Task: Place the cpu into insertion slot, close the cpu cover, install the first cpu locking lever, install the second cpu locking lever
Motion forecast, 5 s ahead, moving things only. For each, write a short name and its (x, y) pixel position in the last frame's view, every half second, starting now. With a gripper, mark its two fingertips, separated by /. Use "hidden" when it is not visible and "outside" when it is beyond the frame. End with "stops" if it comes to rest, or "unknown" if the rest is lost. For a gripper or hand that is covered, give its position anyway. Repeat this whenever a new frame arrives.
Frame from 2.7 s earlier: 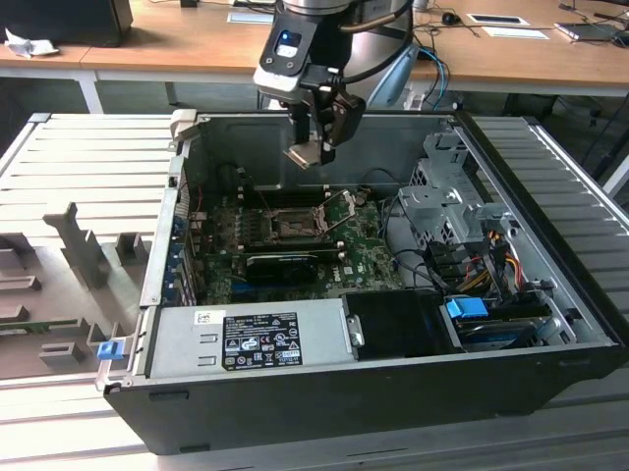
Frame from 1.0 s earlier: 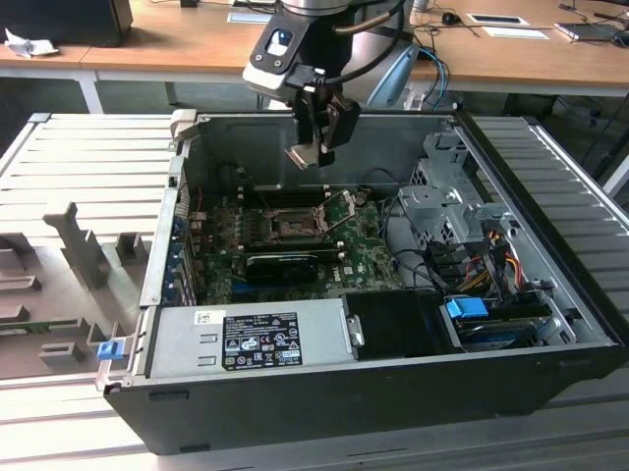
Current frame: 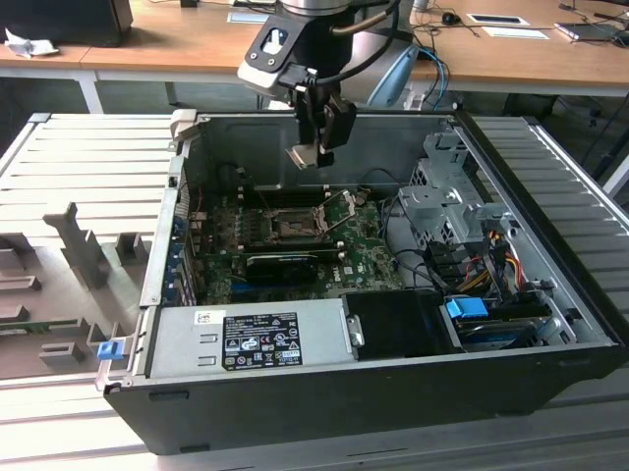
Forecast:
silver CPU chip: (309, 156) (309, 157) (309, 159) (308, 162) (308, 166) (308, 169) (308, 172) (307, 177) (306, 184) (304, 189) (302, 194)
gripper: (323, 174)/(308, 154) (323, 176)/(310, 156) (322, 179)/(310, 158) (322, 182)/(310, 161) (321, 185)/(310, 164) (320, 188)/(311, 167) (320, 192)/(312, 171) (319, 198)/(312, 176) (319, 204)/(312, 183) (318, 206)/(313, 185) (316, 211)/(312, 189)

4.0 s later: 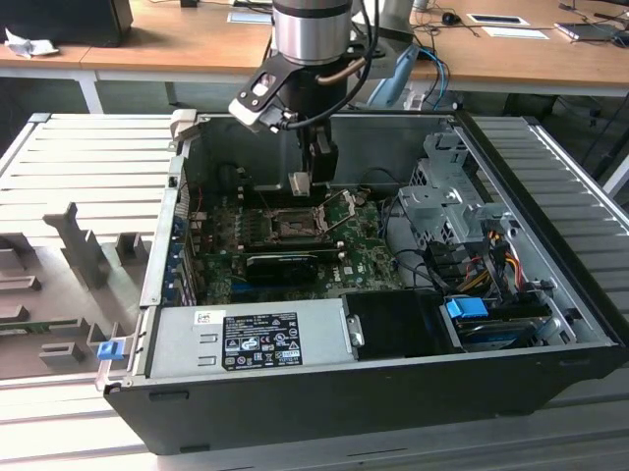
silver CPU chip: (306, 184) (304, 189) (302, 194) (300, 199) (299, 204) (298, 208) (296, 211) (295, 215) (294, 219) stops
gripper: (319, 204)/(312, 183) (318, 206)/(313, 185) (316, 211)/(312, 189) (311, 220)/(307, 198) (310, 224)/(306, 202) (310, 229)/(306, 208) (307, 231)/(303, 210) (304, 236)/(301, 215) (303, 238)/(300, 218) stops

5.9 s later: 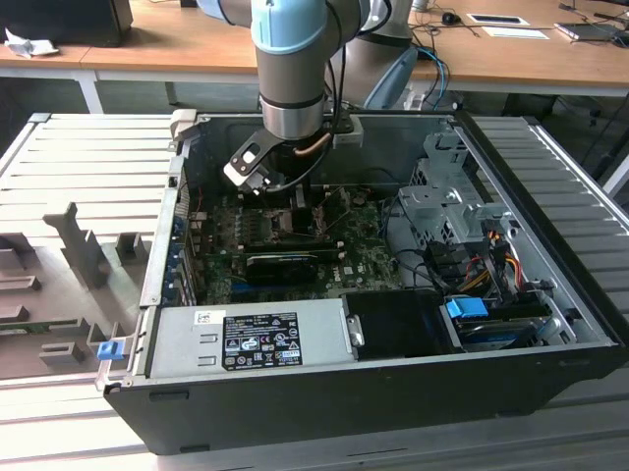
gripper: (302, 242)/(299, 222) (302, 243)/(299, 222) (303, 244)/(299, 220) (302, 236)/(299, 219) (301, 228)/(301, 225) (301, 226)/(301, 226) (301, 226)/(301, 225) (302, 225)/(302, 225) (302, 219)/(302, 219) (304, 217)/(304, 217) (305, 213)/(305, 212)

